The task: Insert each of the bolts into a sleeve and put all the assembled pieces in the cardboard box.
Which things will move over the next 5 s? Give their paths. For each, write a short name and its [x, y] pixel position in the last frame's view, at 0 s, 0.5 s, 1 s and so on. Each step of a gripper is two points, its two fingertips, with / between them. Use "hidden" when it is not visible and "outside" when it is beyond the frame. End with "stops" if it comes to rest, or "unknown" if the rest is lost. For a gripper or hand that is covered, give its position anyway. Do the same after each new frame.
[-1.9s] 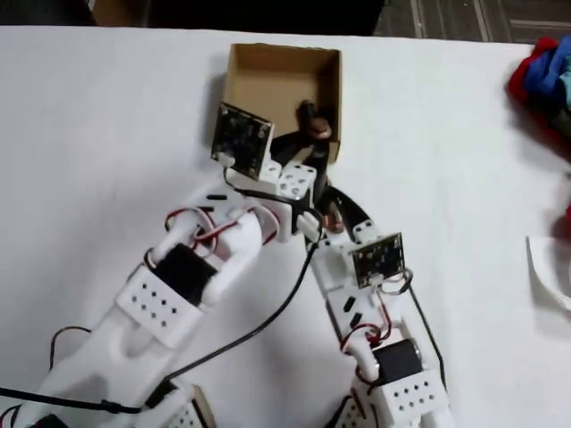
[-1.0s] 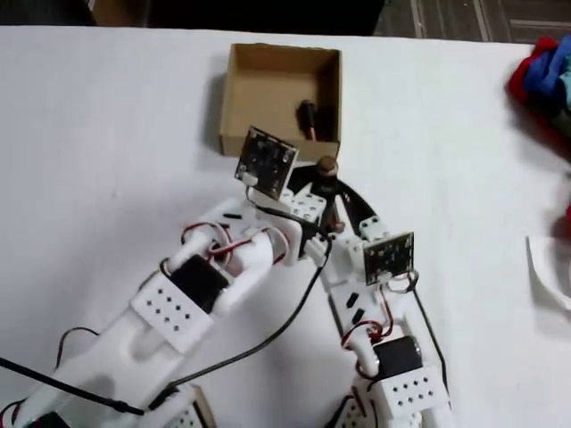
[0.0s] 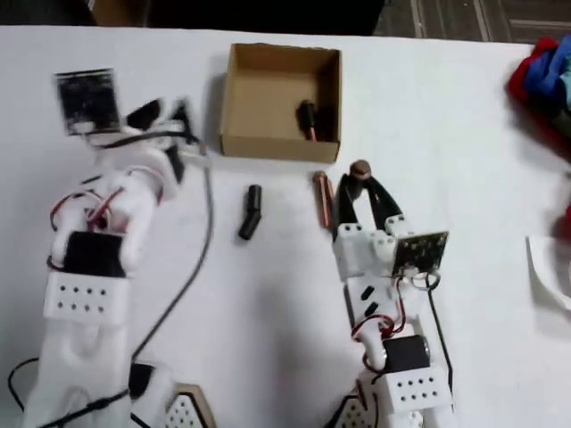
copper bolt: [358, 182] [351, 134] [339, 119] [312, 110] hidden hidden hidden [295, 118] hidden hidden [294, 118]
black sleeve: [358, 182] [351, 131] hidden hidden hidden hidden hidden hidden hidden hidden [293, 114]
left gripper: [160, 101]/[185, 100] [153, 137]/[168, 138] [152, 168]/[163, 169] [155, 176]/[167, 177] [158, 177]/[170, 178] [158, 177]/[170, 178] [158, 177]/[170, 178] [158, 177]/[170, 178] [145, 177]/[156, 177] [132, 177]/[143, 177] [129, 177]/[141, 177]
right gripper: [349, 177]/[368, 177] [344, 130]/[361, 129] [332, 109]/[348, 107] [305, 101]/[321, 98] [289, 106]/[305, 103] [285, 114]/[301, 111] [288, 115]/[309, 112] [292, 116]/[318, 113] [289, 129]/[315, 124] [258, 166]/[282, 159] [246, 188]/[271, 180]

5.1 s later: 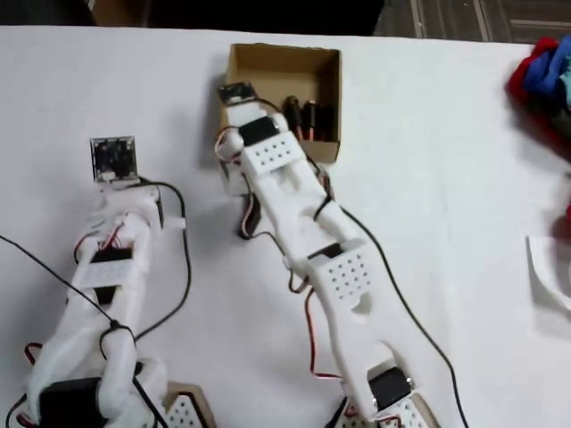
black sleeve: [254, 198] [254, 198] hidden hidden hidden hidden hidden [472, 124] [489, 104] stops
black sleeve: [249, 226] [255, 229] [260, 234] stops
left gripper: [129, 177]/[141, 177] [129, 177]/[141, 177] [129, 177]/[141, 177] [129, 177]/[141, 177] [129, 177]/[141, 177] [132, 168]/[144, 168] [174, 150]/[189, 154] [285, 163]/[301, 167] [308, 186]/[325, 189] [315, 190]/[332, 192] [320, 192]/[336, 194]
right gripper: [245, 191]/[269, 183] [249, 198]/[271, 192] [248, 207]/[271, 200] [252, 209]/[271, 203] [258, 208]/[274, 202] [298, 162]/[315, 159] [393, 124]/[410, 125] [462, 127]/[479, 133] [478, 107]/[495, 114] stops

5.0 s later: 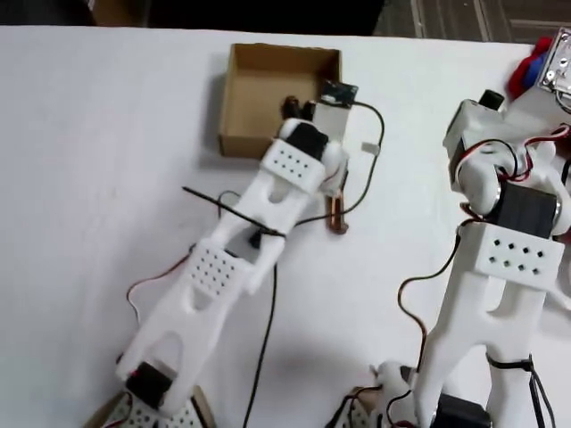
copper bolt: [330, 200] [331, 199] [324, 199] [312, 198] hidden hidden hidden [289, 202] hidden [291, 134] hidden
black sleeve: [489, 104] [489, 104] [489, 104] [489, 104] [489, 104] [489, 104] [489, 104] [489, 104] [489, 104] [472, 107] [456, 109]
black sleeve: [262, 235] [262, 235] hidden hidden hidden [232, 224] [225, 221] [219, 218] hidden [219, 218] hidden
left gripper: [320, 192]/[336, 194] [325, 194]/[337, 196] [319, 193]/[330, 194] [308, 189]/[319, 190] [295, 186]/[309, 192] [282, 185]/[299, 197] [279, 187]/[297, 201] [287, 190]/[301, 202] [294, 189]/[303, 197] [291, 142]/[302, 148] [280, 98]/[293, 104]
right gripper: [478, 107]/[495, 114] [478, 107]/[495, 114] [478, 107]/[495, 114] [478, 107]/[495, 114] [478, 107]/[495, 114] [478, 107]/[495, 114] [478, 107]/[495, 114] [478, 107]/[495, 114] [478, 107]/[495, 114] [459, 108]/[479, 115] [442, 107]/[464, 115]

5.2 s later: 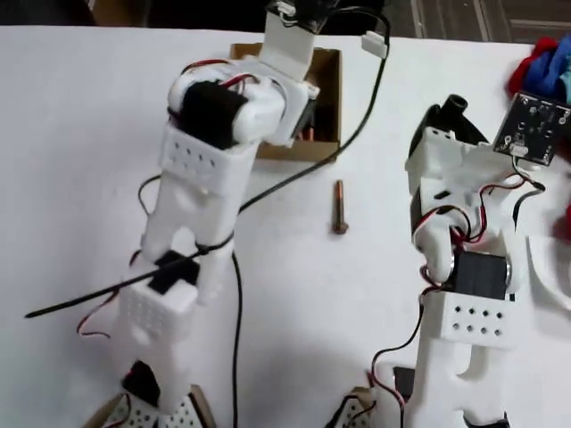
copper bolt: hidden hidden [247, 91] [247, 93] [248, 96] [250, 100] [257, 112] [264, 124] [271, 136] [273, 152] [273, 152]
black sleeve: [452, 110] [402, 121] [352, 132] [321, 140] [296, 147] [276, 153] stops
left gripper: [275, 88]/[288, 94] [258, 83]/[272, 87] [241, 77]/[257, 80] [235, 77]/[252, 78] [233, 79]/[250, 77] [233, 83]/[251, 80] [243, 96]/[260, 94] [252, 108]/[269, 108] [256, 117]/[276, 118] [236, 111]/[270, 111] [189, 94]/[223, 95]
right gripper: [438, 107]/[461, 115] [390, 120]/[411, 125] [342, 133]/[361, 134] [312, 142]/[330, 140] [286, 149]/[305, 144] [266, 155]/[285, 147] stops

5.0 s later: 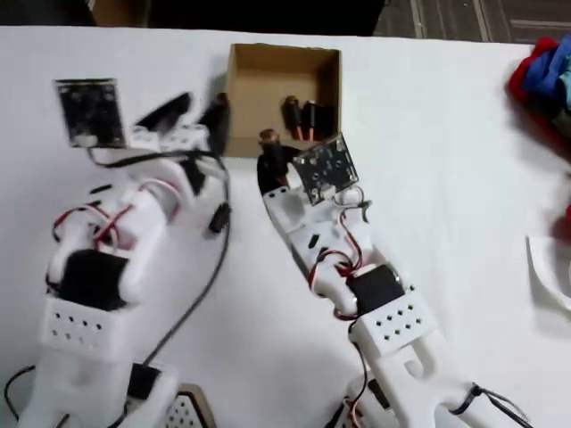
copper bolt: [273, 152] [295, 125] [325, 104] [297, 99] [286, 100] [279, 108] [279, 112] hidden [281, 119] hidden [281, 119]
black sleeve: [273, 152] [294, 124] hidden hidden hidden [279, 103] [279, 107] hidden [280, 114] hidden [280, 114]
left gripper: [189, 94]/[223, 95] [100, 130]/[137, 128] [118, 169]/[154, 168] [140, 179]/[175, 177] [140, 180]/[176, 178] [140, 180]/[176, 178] [140, 180]/[176, 178] [140, 180]/[176, 178] [140, 180]/[176, 178] [110, 182]/[141, 175] [82, 184]/[110, 173]
right gripper: [264, 155]/[283, 148] [286, 129]/[303, 124] [317, 97]/[333, 95] [289, 94]/[305, 93] [278, 97]/[294, 97] [271, 106]/[287, 106] [271, 110]/[288, 110] [272, 113]/[294, 113] [297, 111]/[322, 113] [287, 134]/[311, 132] [250, 176]/[275, 171]

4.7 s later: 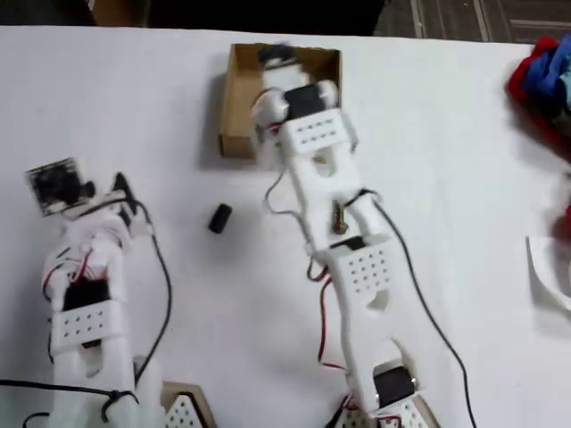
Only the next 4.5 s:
left gripper: [90, 183]/[119, 173] [76, 185]/[104, 173] [76, 185]/[104, 173] [76, 185]/[104, 173] [76, 185]/[104, 173] [76, 185]/[104, 173] [77, 185]/[106, 174] [144, 177]/[173, 174] [235, 175]/[262, 181] [317, 185]/[343, 193]
right gripper: [269, 151]/[294, 146] [237, 193]/[263, 187] [201, 207]/[227, 202] [206, 217]/[232, 213] [212, 216]/[233, 213] [222, 214]/[238, 210] [247, 198]/[262, 193] [361, 152]/[377, 153] [490, 109]/[506, 117] [520, 111]/[536, 119]

